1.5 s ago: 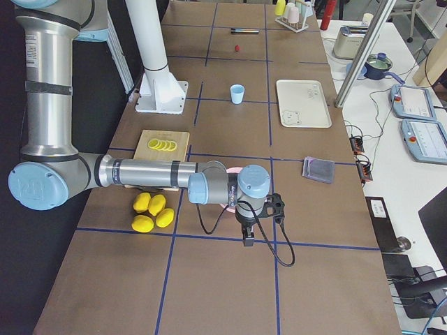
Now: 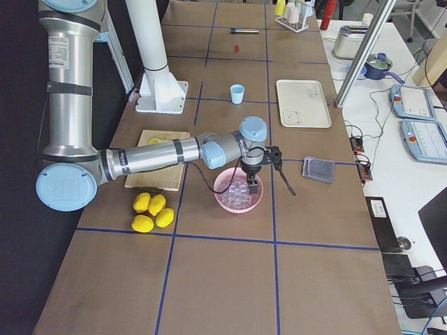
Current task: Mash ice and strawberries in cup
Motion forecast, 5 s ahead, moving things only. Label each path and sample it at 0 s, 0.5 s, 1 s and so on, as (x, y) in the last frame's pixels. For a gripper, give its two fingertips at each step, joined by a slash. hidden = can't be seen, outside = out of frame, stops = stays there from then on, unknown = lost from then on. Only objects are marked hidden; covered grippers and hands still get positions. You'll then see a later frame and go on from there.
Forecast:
clear ice cube: (248, 194) (248, 194) (248, 194) (248, 194) (251, 190) (254, 186) (251, 155) (247, 123) (243, 91) hidden hidden
robot's right gripper: (248, 172)/(251, 191) (245, 173)/(248, 190) (243, 179)/(246, 195) (243, 182)/(246, 195) (244, 185)/(245, 190) (255, 177)/(256, 183) (270, 145)/(272, 150) (265, 111)/(267, 115) (244, 88)/(245, 92) (238, 80)/(238, 83) (239, 83)/(239, 86)

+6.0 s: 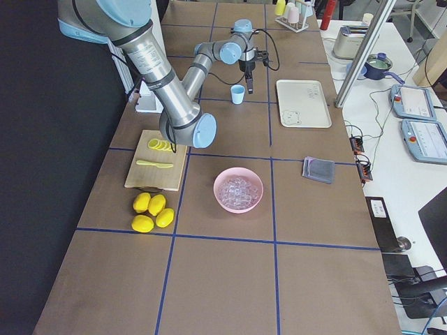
clear ice cube: (232, 192) (232, 192) (232, 192) (232, 192) (232, 192) (232, 192) (232, 192) (232, 189) (233, 180) (235, 149) (237, 117)
robot's right gripper: (249, 83)/(250, 94) (260, 112)/(263, 126) (247, 151)/(250, 169) (238, 169)/(240, 187) (233, 174)/(235, 190) (230, 180)/(232, 194) (229, 182)/(231, 194) (229, 187)/(230, 192) (231, 178)/(232, 183) (243, 148)/(244, 153) (245, 104)/(246, 108)

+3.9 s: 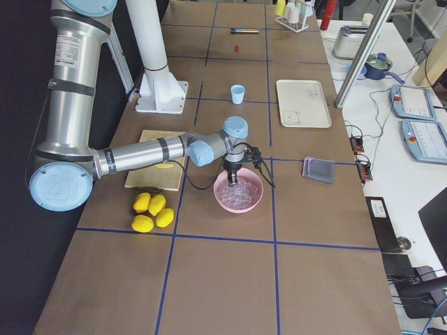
clear ice cube: (233, 186) (235, 154) (237, 122) (239, 90) hidden hidden hidden hidden hidden hidden hidden
robot's right gripper: (230, 181)/(231, 186) (241, 155)/(242, 160) (246, 111)/(247, 115) (240, 86)/(240, 89) (234, 86)/(234, 89) (235, 87)/(235, 90) (237, 83)/(236, 91) (254, 92)/(254, 103) (261, 132)/(266, 146) (244, 171)/(250, 188) (239, 185)/(244, 201)

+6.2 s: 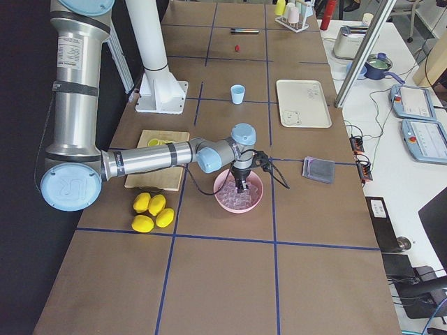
clear ice cube: (242, 192) (247, 177) (249, 144) (249, 98) hidden hidden hidden hidden hidden hidden hidden
robot's left gripper: outside/(245, 2) outside/(245, 2) outside/(245, 2) outside/(245, 2) outside/(245, 2) outside/(245, 2) outside/(245, 2) outside/(245, 2) outside/(247, 2) outside/(253, 1) outside
robot's right gripper: (238, 187)/(240, 193) (241, 182)/(242, 186) (257, 140)/(258, 143) (252, 96)/(252, 99) (244, 79)/(243, 82) (240, 83)/(239, 85) (239, 85)/(237, 90) (248, 79)/(245, 89) (275, 101)/(276, 113) (285, 150)/(293, 167) (257, 205)/(266, 229)

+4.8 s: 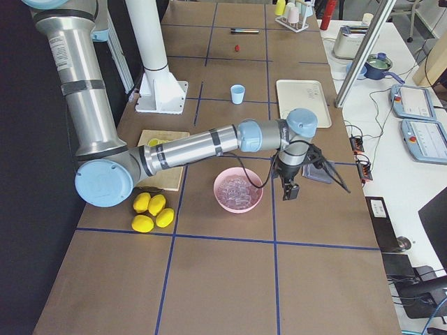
robot's left gripper: outside/(255, 0) outside/(258, 2) (255, 15)/(253, 21) (246, 32)/(244, 39) (241, 39)/(239, 46) (238, 43)/(236, 50) (237, 45)/(235, 51) stops
robot's right gripper: (275, 179)/(284, 199) (238, 225)/(243, 251) (229, 231)/(232, 258) (229, 232)/(231, 258) (228, 232)/(231, 258) stops

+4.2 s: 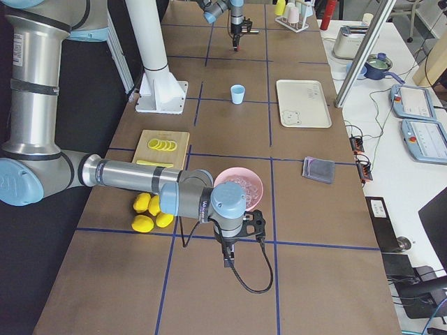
red strawberry: (237, 48) (240, 49) (243, 50) (245, 54) (244, 63) (241, 72) (238, 80) hidden hidden hidden hidden
robot's left gripper: (237, 47)/(235, 52) (237, 49)/(236, 51) (241, 49)/(240, 51) (250, 53)/(249, 55) (246, 62)/(246, 64) (238, 71)/(238, 74) (238, 79)/(238, 82) (237, 80)/(238, 85) (237, 73)/(238, 83) (255, 43)/(251, 52) (262, 8)/(258, 15)

